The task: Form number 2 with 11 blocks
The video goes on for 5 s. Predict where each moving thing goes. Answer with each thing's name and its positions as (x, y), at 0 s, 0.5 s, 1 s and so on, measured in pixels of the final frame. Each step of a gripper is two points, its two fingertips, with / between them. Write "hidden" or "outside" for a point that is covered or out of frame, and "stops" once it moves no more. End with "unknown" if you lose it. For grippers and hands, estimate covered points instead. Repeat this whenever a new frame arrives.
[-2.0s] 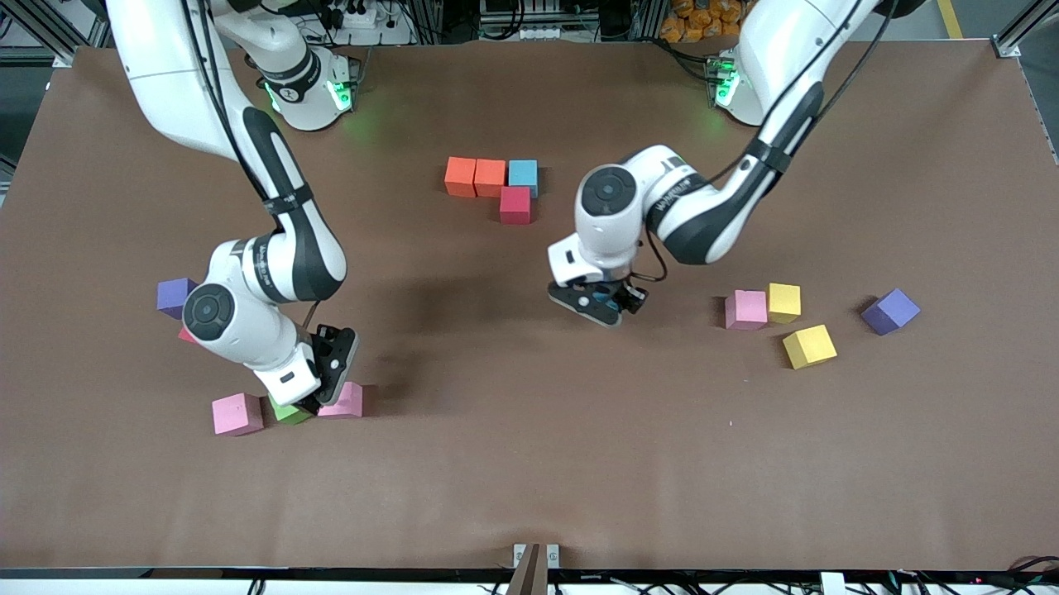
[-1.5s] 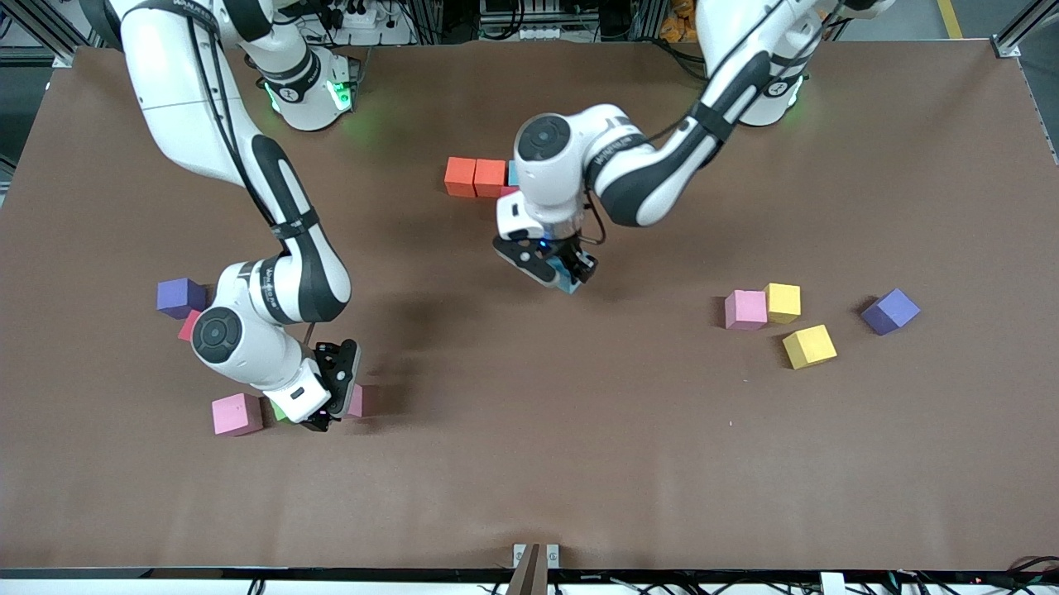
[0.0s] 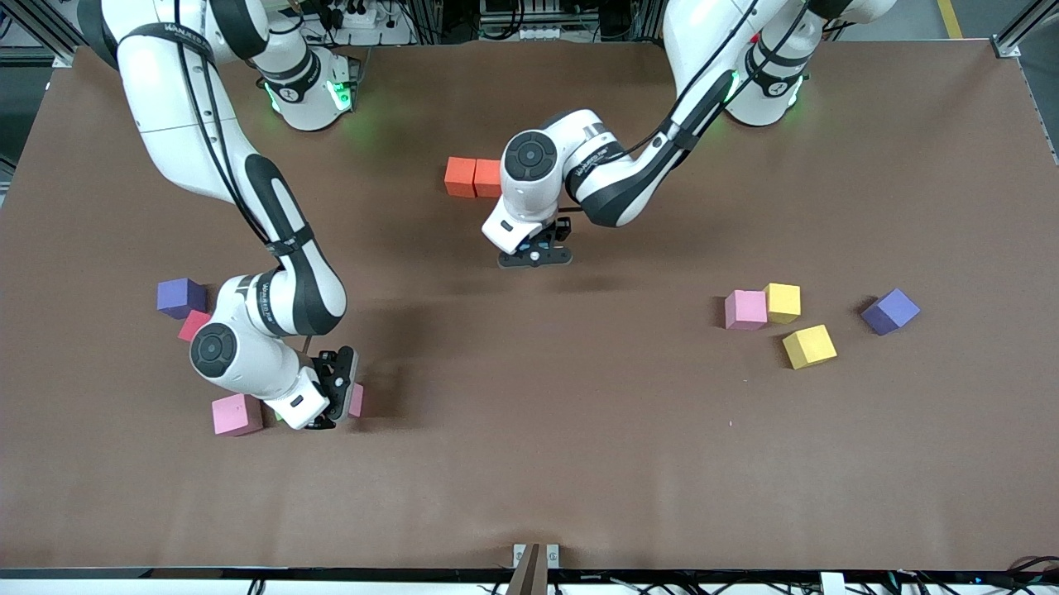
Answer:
pink block: (342, 400) (352, 393) (361, 387) (367, 377) stops
robot's left gripper: (518, 244)/(544, 243) (501, 239)/(526, 238) (502, 239)/(526, 242) (505, 240)/(529, 243) (500, 241)/(524, 244) (498, 237)/(522, 239) (500, 237)/(524, 238) (501, 238)/(525, 238) (502, 237)/(526, 238) (500, 234)/(523, 235) (493, 233)/(530, 234)
robot's right gripper: (344, 414)/(349, 386) (349, 413)/(355, 385) (359, 404)/(367, 376) (365, 389)/(375, 361) stops

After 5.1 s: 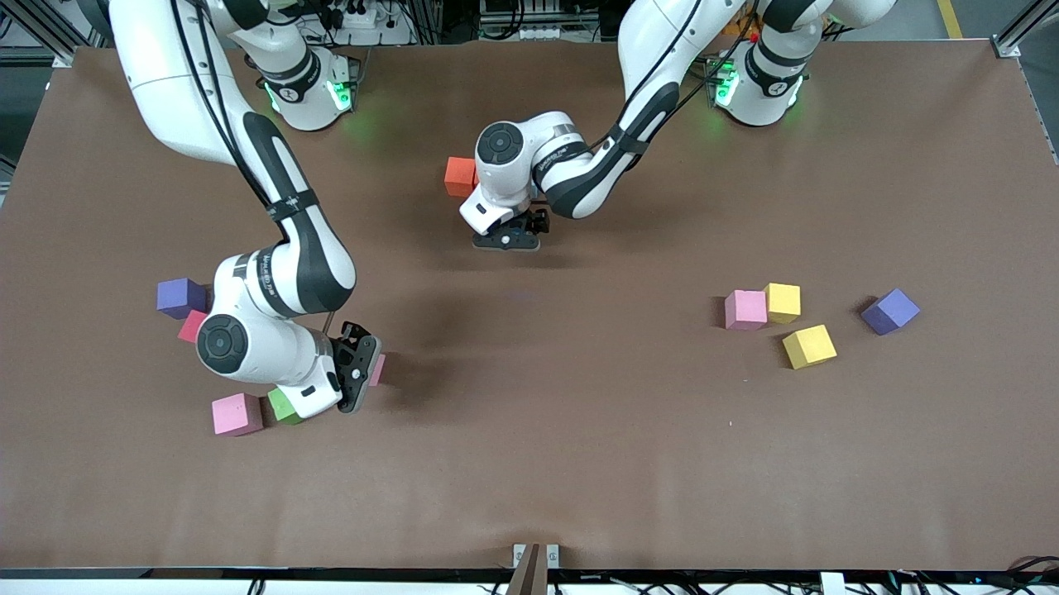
pink block: (366, 369) (369, 362) (377, 353) (392, 341) (409, 329) hidden hidden hidden (457, 273) (464, 262) (476, 244)
robot's left gripper: (491, 233)/(531, 234) (492, 230)/(536, 230) (545, 242)/(597, 239) (656, 275)/(712, 264) (747, 278)/(807, 272) (774, 277)/(835, 280) (771, 273)/(830, 278) (774, 262)/(835, 267) (776, 258)/(837, 263) (773, 255)/(833, 260) (768, 252)/(827, 258)
robot's right gripper: (361, 381)/(371, 353) (365, 376)/(375, 348) (372, 369)/(383, 342) (386, 358)/(399, 331) (405, 344)/(419, 318) (411, 335)/(427, 310) (414, 329)/(425, 302) (433, 311)/(438, 284) (450, 290)/(454, 264) (462, 273)/(465, 248) (486, 246)/(490, 222)

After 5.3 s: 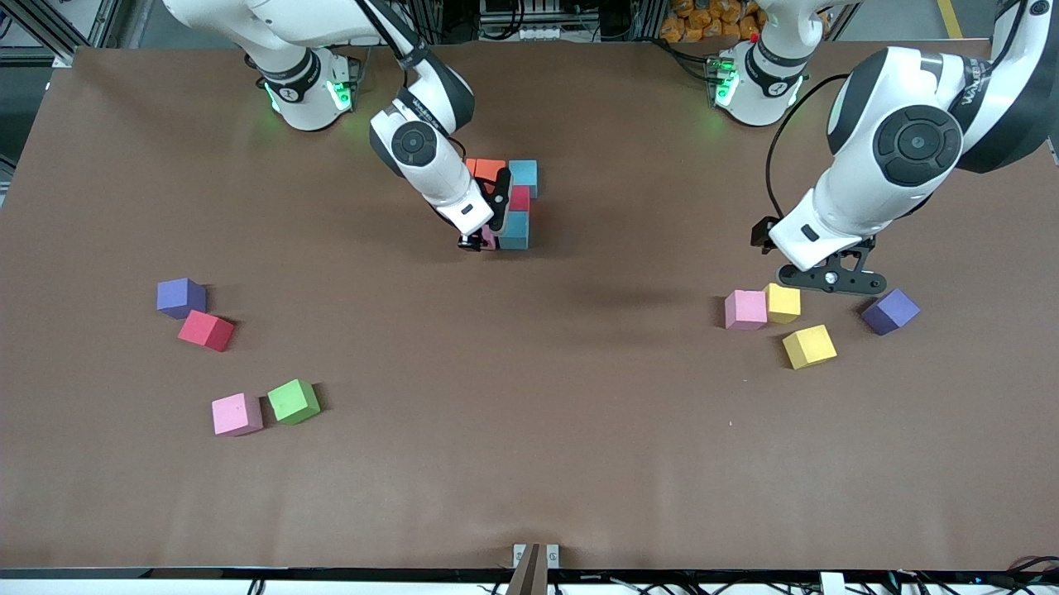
robot's left gripper: (766, 250)/(825, 256) (762, 251)/(820, 259) (767, 250)/(821, 272) (765, 254)/(810, 287) (774, 266)/(804, 308) (751, 277)/(770, 319) (752, 289)/(764, 330) (746, 286)/(757, 326) (744, 280)/(754, 321) stops
robot's right gripper: (483, 244)/(487, 220) (483, 240)/(487, 217) (486, 241)/(490, 217) (485, 240)/(489, 217) (486, 240)/(490, 217) (487, 240)/(491, 217) (485, 243)/(490, 217) (482, 248)/(489, 211) (481, 249)/(489, 212) (475, 248)/(484, 210) (448, 247)/(460, 207)

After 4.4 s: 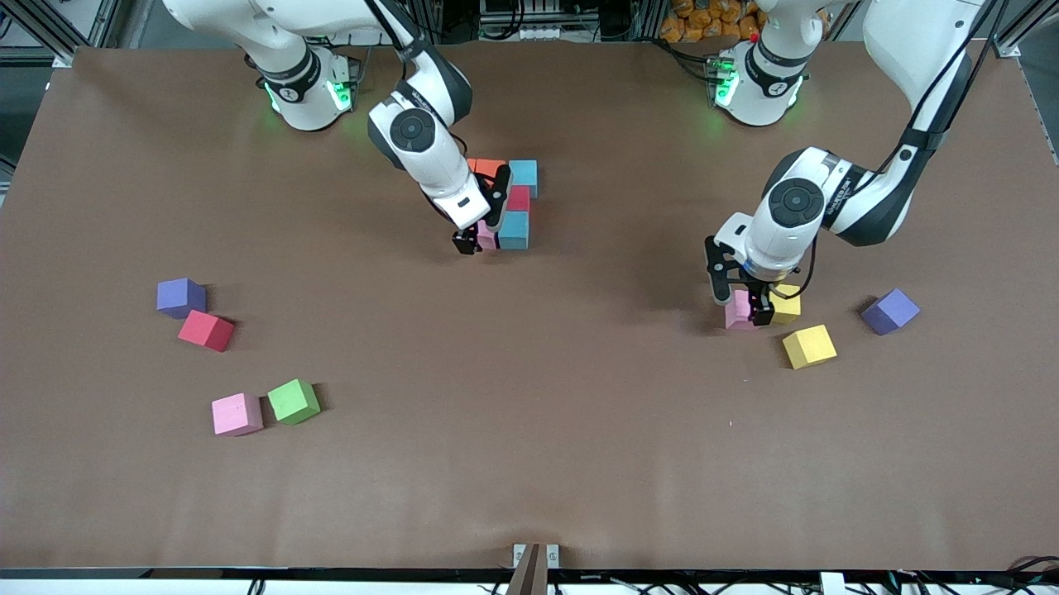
pink block: (746, 309) (746, 309) (746, 309) (746, 309) (746, 309) (743, 310) (724, 309) (679, 293) (630, 263) (584, 227) (534, 193)
robot's left gripper: (743, 278)/(753, 318) (739, 278)/(748, 318) (739, 280)/(748, 319) (742, 283)/(753, 323) (738, 285)/(747, 325) (743, 299)/(748, 326) (721, 300)/(730, 326) (675, 281)/(685, 307) (623, 246)/(633, 274) (579, 212)/(588, 240) (526, 179)/(531, 206)
robot's right gripper: (478, 249)/(487, 211) (457, 244)/(468, 204) (369, 303)/(393, 263) (264, 353)/(299, 318) (260, 387)/(300, 360) (272, 398)/(313, 373) (270, 411)/(311, 385) (273, 412)/(313, 388) (275, 412)/(312, 389) (282, 413)/(307, 397) (282, 410)/(306, 395)

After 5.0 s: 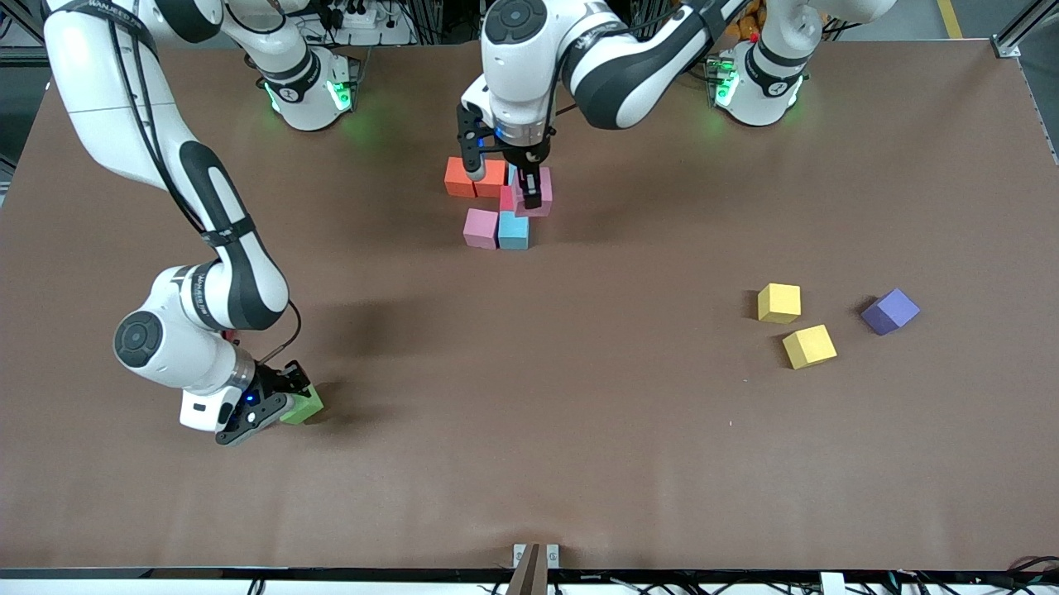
pink block: (533, 192) (573, 227) (613, 263) (638, 280) (646, 279) (653, 278) (658, 276) (659, 274) stops
green block: (298, 402) (330, 380) (361, 358) (386, 335) (404, 310) (421, 285) (421, 271) (423, 259) (435, 244) (444, 233) (449, 230)
robot's left gripper: (526, 179)/(531, 206) (534, 198)/(541, 225) (600, 257)/(617, 284) (633, 269)/(653, 295) (637, 263)/(657, 290) (644, 261)/(665, 287) (652, 258)/(673, 284) (654, 255)/(675, 281) stops
robot's right gripper: (282, 410)/(306, 395) (289, 400)/(311, 384) (333, 376)/(354, 356) (401, 332)/(415, 308) (416, 319)/(424, 295) (421, 295)/(424, 271) (417, 281)/(418, 258) (425, 266)/(425, 244) (432, 254)/(433, 232) (445, 241)/(447, 219) (450, 237)/(452, 216)

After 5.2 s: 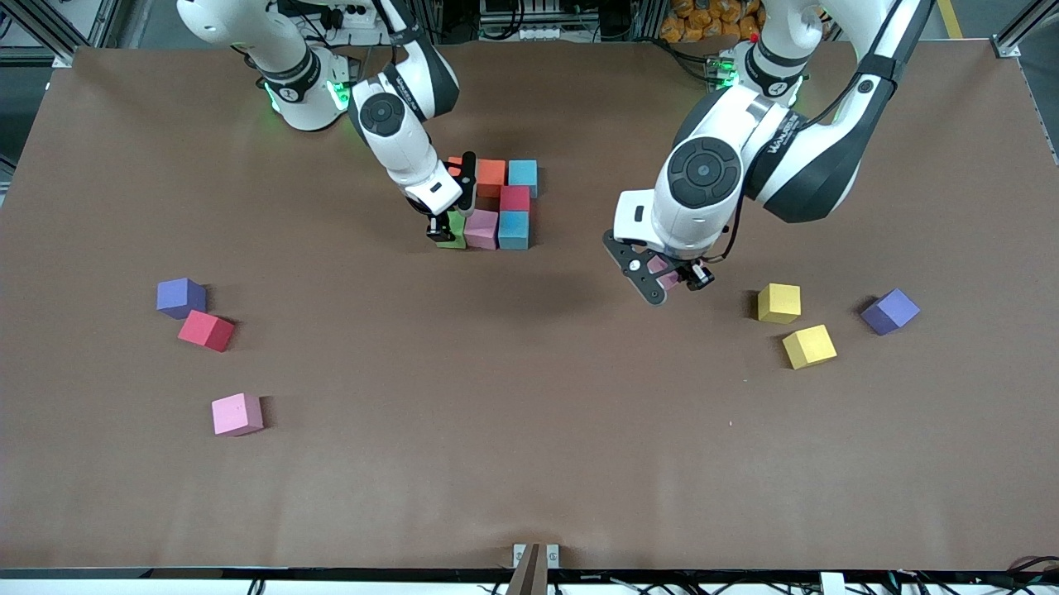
pink block: (665, 271) (665, 271) (666, 271) (669, 271) (671, 271) (673, 271) (679, 272) (688, 275) (697, 278) stops
robot's left gripper: (660, 251)/(681, 277) (660, 251)/(681, 276) (662, 249)/(682, 274) (663, 249)/(684, 275) (664, 249)/(685, 275) (668, 248)/(689, 274) (676, 251)/(697, 276) (680, 251)/(702, 276) (686, 254)/(709, 278) stops

